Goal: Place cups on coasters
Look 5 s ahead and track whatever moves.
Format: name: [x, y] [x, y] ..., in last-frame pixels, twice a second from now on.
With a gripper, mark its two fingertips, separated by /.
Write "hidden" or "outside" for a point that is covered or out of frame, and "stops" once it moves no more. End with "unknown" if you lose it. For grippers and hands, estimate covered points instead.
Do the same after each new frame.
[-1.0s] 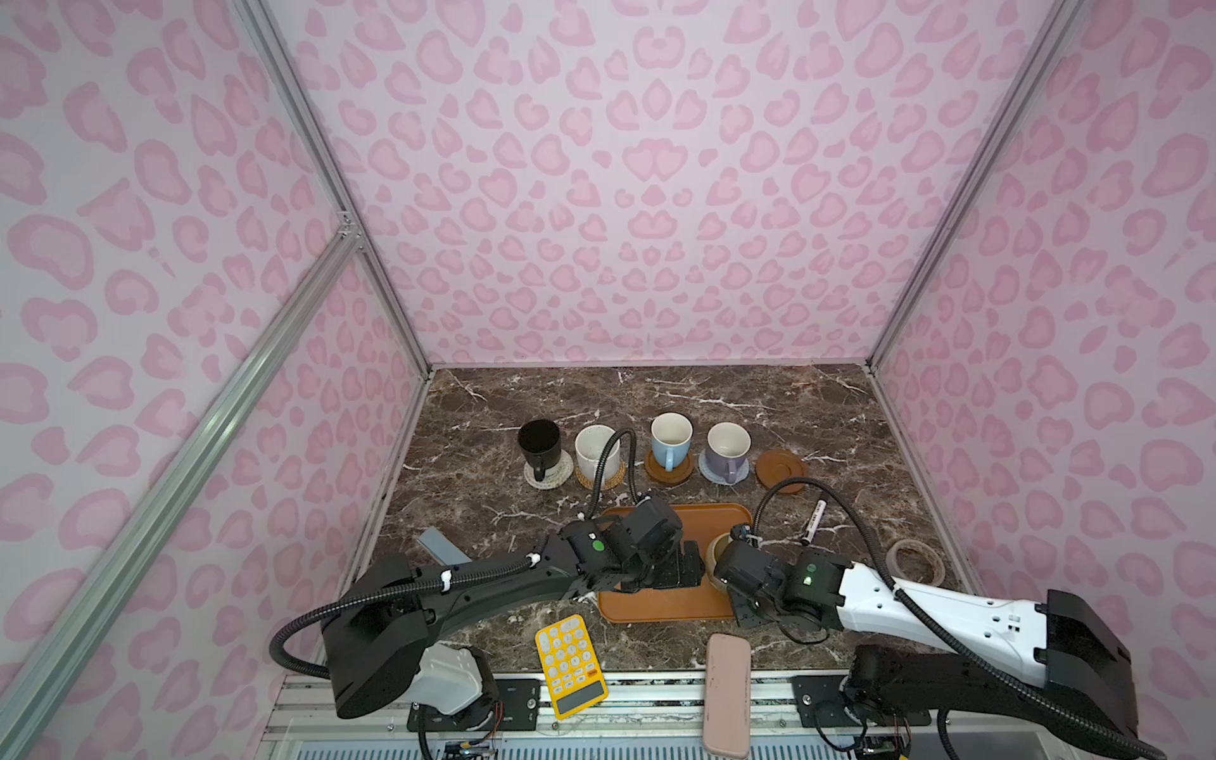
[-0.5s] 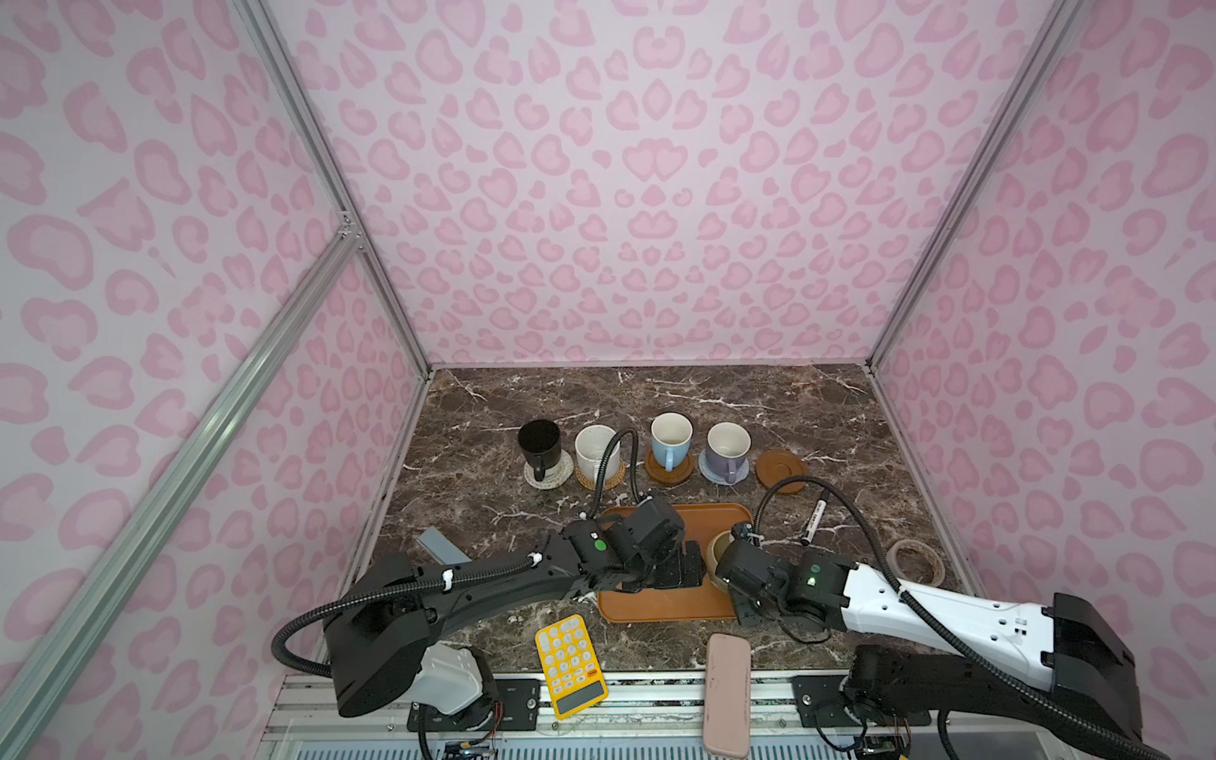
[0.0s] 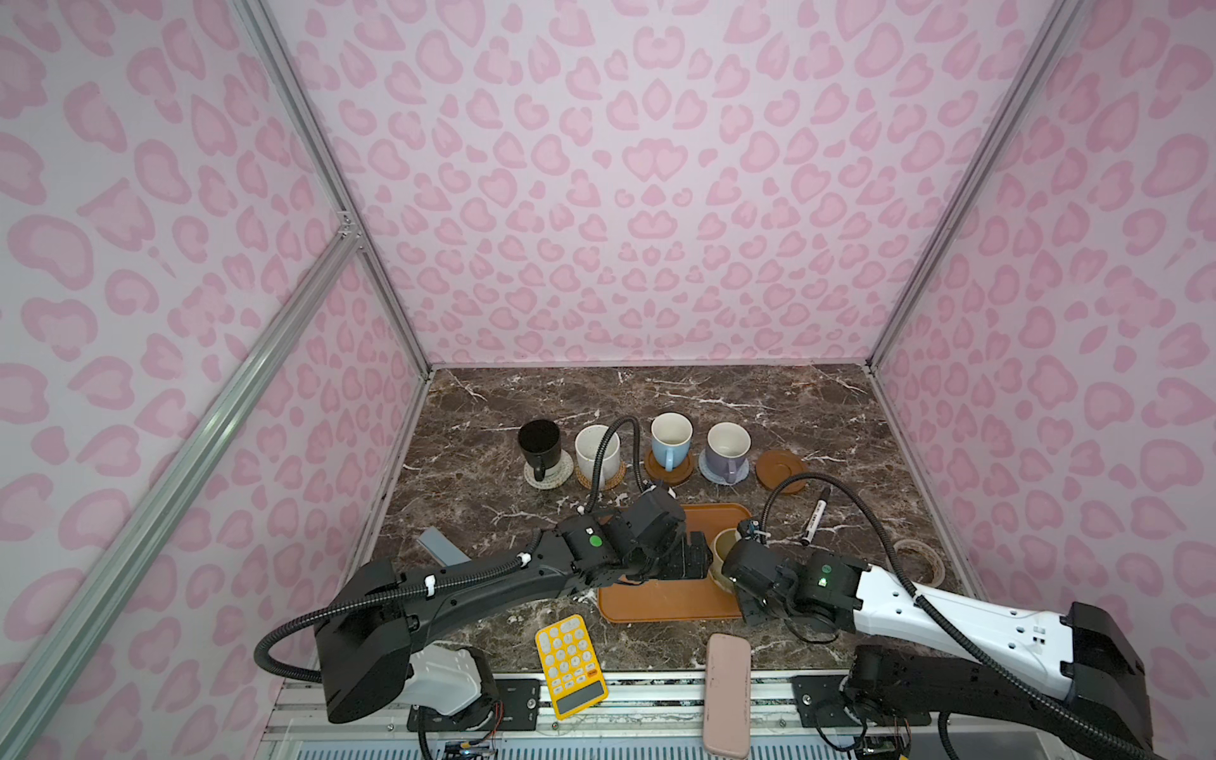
beige ceramic mug: [733, 555] [740, 543] [754, 527] [795, 494] [798, 465] [789, 453] stops
robot's left gripper: [664, 561]/[712, 559] [674, 547]/[722, 547] [679, 528]/[727, 525] [710, 485]/[756, 477] [718, 456]/[764, 448] [720, 447]/[766, 438] [713, 454]/[759, 446] stops
robot's right gripper: [746, 593]/[754, 591] [748, 586]/[756, 584] [764, 562]/[773, 561] [802, 524]/[811, 525] [809, 491]/[817, 492] [792, 471]/[800, 472] [788, 468]/[795, 468] [788, 476]/[795, 476] [789, 484]/[796, 484] [790, 488]/[798, 489] [792, 494]/[810, 495]

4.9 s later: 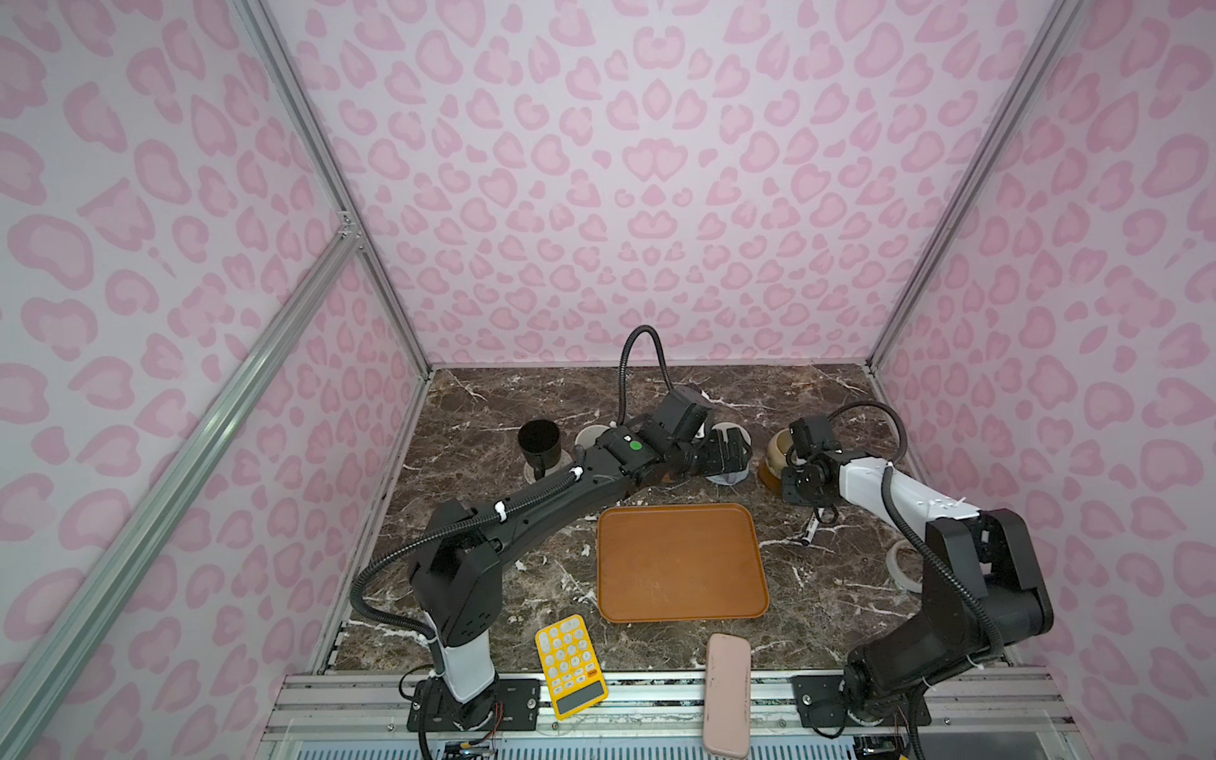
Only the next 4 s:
robot's left gripper: [707, 462]/[752, 453] [705, 461]/[751, 453] [701, 459]/[746, 451] [695, 461]/[741, 452] [627, 437]/[674, 425] [482, 447]/[534, 432] [444, 473]/[496, 457] [453, 478]/[501, 467] [461, 476]/[507, 468]
robot's right gripper: [792, 494]/[809, 495] [793, 493]/[813, 495] [793, 485]/[812, 487] [788, 488]/[805, 491] [804, 459]/[850, 468] [853, 464]/[901, 485] [859, 485]/[904, 506] [824, 478]/[869, 489] [816, 469]/[860, 477]

